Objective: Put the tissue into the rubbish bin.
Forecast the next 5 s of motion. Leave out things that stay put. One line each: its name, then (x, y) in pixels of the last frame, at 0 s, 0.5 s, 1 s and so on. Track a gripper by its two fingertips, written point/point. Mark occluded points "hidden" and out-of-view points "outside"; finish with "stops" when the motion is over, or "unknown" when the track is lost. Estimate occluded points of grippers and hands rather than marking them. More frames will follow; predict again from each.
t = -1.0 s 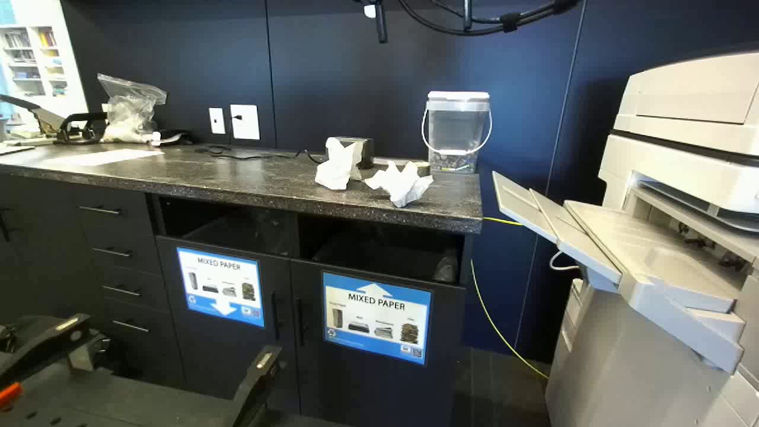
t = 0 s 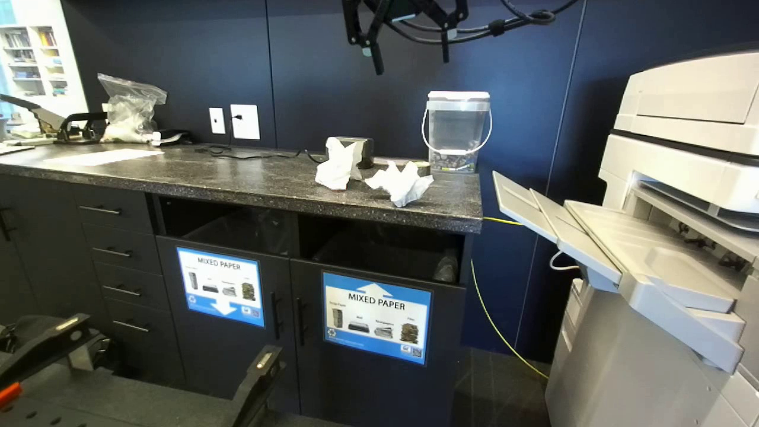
crumpled white tissue: (400, 184) (400, 184) (400, 184) (400, 184) (403, 185) (407, 185) (412, 186) (412, 190) (396, 189) (373, 190) (353, 204)
gripper: (444, 61)/(383, 73) (414, 116)/(366, 120) (430, 138)/(389, 138) (423, 173)/(388, 171) (432, 184)/(399, 181) (436, 188)/(403, 185) (437, 190)/(404, 187) (430, 193)/(414, 192) (415, 193)/(407, 192) (386, 195)/(379, 194) (370, 208)/(361, 208)

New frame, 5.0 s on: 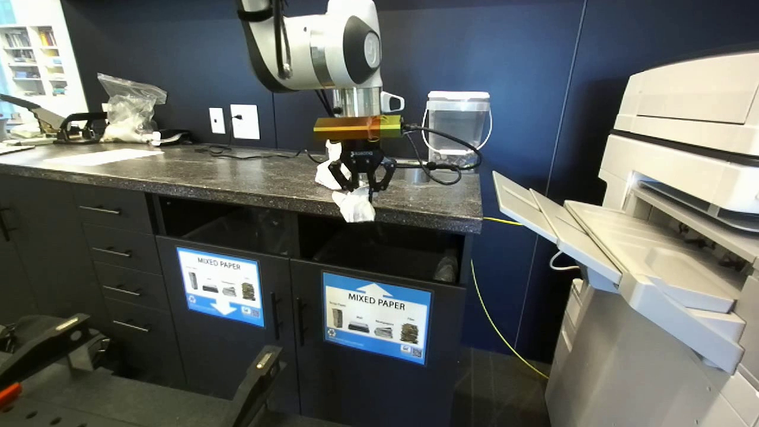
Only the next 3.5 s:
crumpled white tissue: (353, 204) (323, 227) (295, 261) (280, 276) (281, 280) (292, 280) hidden hidden
gripper: (370, 208)/(361, 208) (341, 231)/(331, 232) (315, 266)/(305, 266) (295, 278)/(285, 277) (294, 276)/(285, 275) (312, 269)/(303, 268) (326, 277)/(319, 276) (351, 268)/(345, 268)

